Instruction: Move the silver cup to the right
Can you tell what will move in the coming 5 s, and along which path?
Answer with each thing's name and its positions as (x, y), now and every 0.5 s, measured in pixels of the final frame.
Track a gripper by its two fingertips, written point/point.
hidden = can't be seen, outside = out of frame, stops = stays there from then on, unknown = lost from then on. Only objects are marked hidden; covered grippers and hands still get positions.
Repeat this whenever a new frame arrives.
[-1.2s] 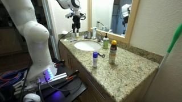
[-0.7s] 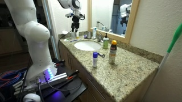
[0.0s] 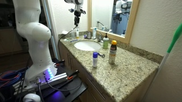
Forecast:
silver cup: (89, 35) (89, 35) (89, 35) (89, 35) (89, 35) (89, 35) (89, 35) (89, 34) (89, 32) (90, 29) (91, 18)
gripper: (77, 26)/(75, 25) (80, 32)/(80, 31) (83, 30)/(84, 28) (87, 31)/(88, 29) (88, 33)/(89, 30) (88, 35)/(90, 33) (88, 37)/(90, 35) (88, 36)/(89, 35) (89, 35)/(89, 35) (89, 30)/(89, 29) (90, 17)/(90, 17)

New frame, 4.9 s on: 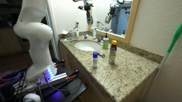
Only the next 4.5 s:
silver cup: (90, 20) (94, 10) (102, 12) (110, 13) (115, 18) (115, 27) (116, 36) (117, 45) (117, 47) (117, 47)
gripper: (90, 20)/(90, 20) (92, 10)/(92, 9) (97, 13)/(97, 13) (109, 14)/(110, 14) (110, 15)/(111, 15) (113, 30)/(113, 30) (112, 38)/(113, 39) (112, 45)/(113, 45) (112, 47)/(113, 47) (112, 43)/(117, 42)

